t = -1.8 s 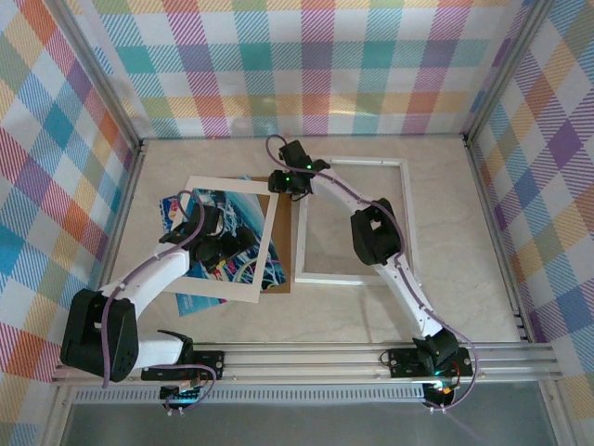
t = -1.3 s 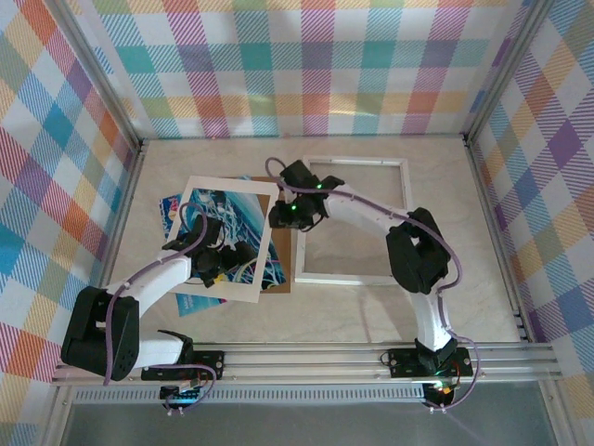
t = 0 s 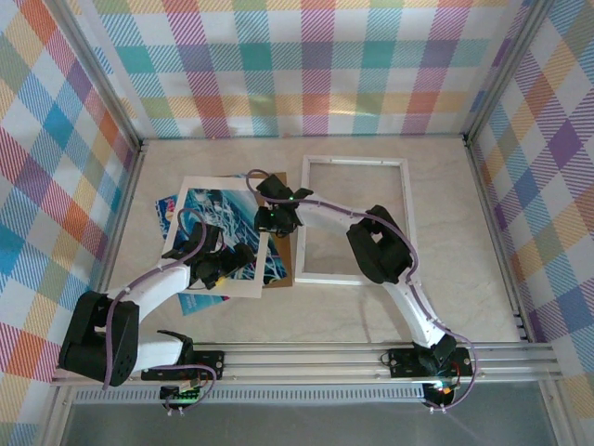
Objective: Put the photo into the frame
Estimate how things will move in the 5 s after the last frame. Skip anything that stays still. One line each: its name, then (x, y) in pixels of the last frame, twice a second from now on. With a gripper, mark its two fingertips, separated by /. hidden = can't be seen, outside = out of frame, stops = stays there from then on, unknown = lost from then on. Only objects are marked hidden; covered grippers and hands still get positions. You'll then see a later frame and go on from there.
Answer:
cream mat board: (219, 235) (215, 234) (214, 233) (214, 232) (214, 232) (215, 229) (215, 226) (213, 225) (209, 219) (228, 208) (276, 199)
brown backing board: (238, 231) (236, 228) (236, 227) (237, 225) (237, 224) (238, 221) stops
robot's left gripper: (224, 276)/(249, 260) (225, 275)/(250, 259) (226, 273)/(251, 257) (219, 272)/(244, 254) (219, 277)/(243, 259) (222, 274)/(245, 256) (224, 270)/(246, 252) (224, 270)/(246, 251) (217, 266)/(240, 246) (209, 225)/(229, 203) (213, 227)/(234, 206)
robot's right gripper: (259, 228)/(270, 229) (255, 220)/(264, 224) (250, 223)/(259, 227) (261, 230)/(270, 233) (257, 245)/(267, 247) (255, 241)/(265, 243) (254, 241)/(265, 243) (250, 235)/(258, 238) (254, 231)/(254, 231) (260, 209)/(260, 210) (309, 189)/(309, 189)

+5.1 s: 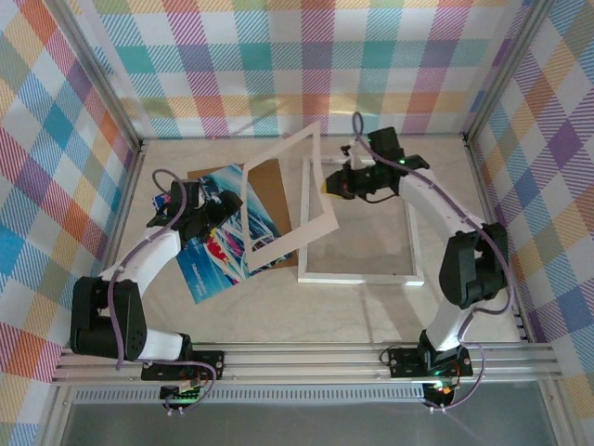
cream mat board: (286, 197) (309, 204) (333, 211) (349, 210) (355, 198) (359, 198) (363, 207) (363, 213) stops
robot's left gripper: (218, 225)/(239, 204) (246, 218)/(268, 201) (251, 221)/(273, 205) stops
robot's right gripper: (322, 191)/(322, 191) (367, 200)/(368, 200) (387, 220)/(388, 220) (406, 232)/(407, 232) (399, 215)/(400, 215) (408, 203)/(408, 204) (414, 218)/(415, 218) (413, 220)/(413, 220) (407, 225)/(408, 225) (405, 223)/(420, 228) (406, 209)/(431, 211)

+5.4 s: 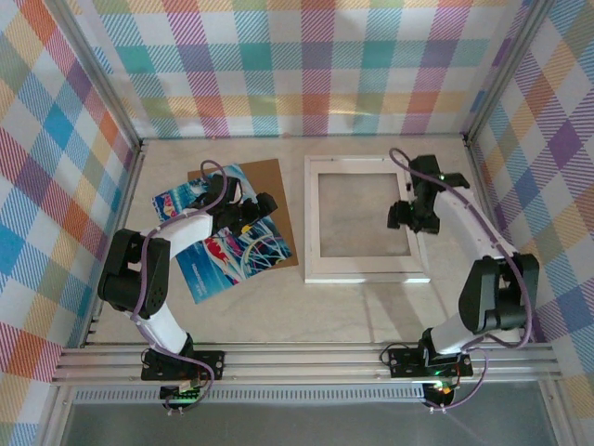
robot's left gripper: (252, 224)/(274, 208) (252, 224)/(274, 208) (252, 224)/(274, 208) (251, 227)/(273, 211) (251, 227)/(273, 211) (251, 229)/(273, 213) (250, 228)/(272, 212) (242, 227)/(265, 211) (204, 255)/(227, 234) (202, 267)/(224, 245) (201, 266)/(222, 244)
robot's right gripper: (396, 225)/(421, 228) (384, 260)/(410, 271) (380, 256)/(405, 268) (379, 240)/(403, 252) (364, 248)/(389, 258) (357, 256)/(381, 265) (356, 246)/(381, 254) (342, 214)/(370, 223) (287, 224)/(307, 223) (273, 243)/(286, 240) (274, 249)/(288, 245)

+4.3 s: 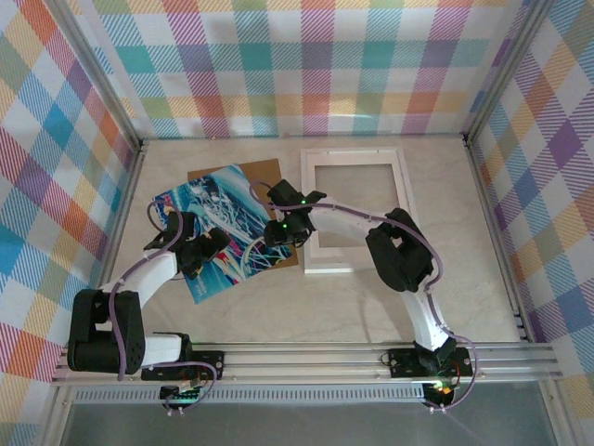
blue photo with white back: (219, 230) (219, 229) (219, 229) (219, 229) (219, 229) (220, 228) (213, 226) (211, 225) (219, 221) (263, 197) (264, 202)
robot's left gripper: (202, 265)/(224, 243) (201, 267)/(222, 245) (201, 266)/(222, 245) (201, 266)/(222, 245) (200, 266)/(222, 244) (200, 265)/(221, 243) (200, 265)/(221, 243) (200, 265)/(222, 243) (201, 251)/(225, 232) (240, 215)/(272, 216) (280, 222)/(307, 241)
robot's right gripper: (271, 242)/(283, 239) (276, 247)/(290, 244) (266, 251)/(280, 249) (275, 252)/(291, 249) (272, 255)/(288, 252) (261, 254)/(276, 253) (244, 229)/(259, 229) (254, 220)/(264, 222) (261, 224)/(262, 224) (297, 194)/(297, 195) (304, 202)/(304, 202)

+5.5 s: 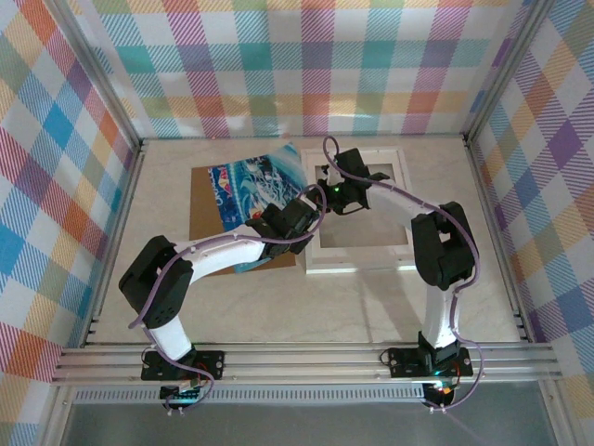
blue photo with white back: (263, 203) (263, 203) (268, 194) (294, 152) (320, 111) (322, 120) (297, 177) (293, 188) (296, 192) (310, 193) (339, 194)
robot's left gripper: (276, 214)/(300, 233) (279, 218)/(295, 232) (294, 233)/(296, 235) (295, 229)/(295, 229) (314, 140)/(315, 140) (277, 151)/(278, 151) (271, 209)/(271, 209) (269, 220)/(269, 219) (269, 238)/(270, 235) (248, 246)/(268, 222) (235, 219)/(260, 201)
robot's right gripper: (305, 204)/(305, 205) (305, 204)/(306, 205) (303, 199)/(309, 203) (340, 155)/(369, 164) (355, 166)/(386, 172) (351, 175)/(378, 183) (338, 202)/(359, 215) (327, 208)/(343, 221) (328, 201)/(330, 203) (344, 192)/(345, 192) (374, 198)/(374, 198)

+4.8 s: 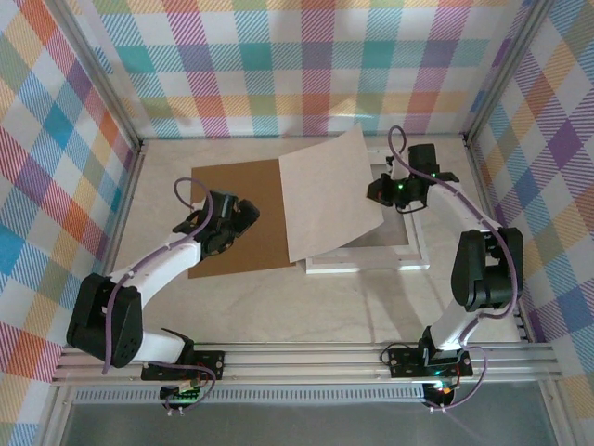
blue photo with white back: (329, 194) (351, 193) (357, 201) (354, 204) (356, 205) stops
robot's left gripper: (229, 235)/(252, 213) (238, 221)/(264, 204) (241, 224)/(267, 207) (244, 225)/(269, 209) (244, 225)/(269, 209) (244, 226)/(270, 210) (233, 225)/(259, 208) (177, 239)/(198, 215) (179, 245)/(200, 223) stops
robot's right gripper: (365, 195)/(366, 195) (388, 197)/(389, 197) (391, 205)/(392, 205) (389, 207)/(390, 207) (383, 207)/(393, 209) (392, 212)/(418, 217) (381, 197)/(410, 206) (298, 211)/(325, 214) (267, 217)/(293, 218) (262, 220)/(288, 219) (263, 221)/(290, 219)

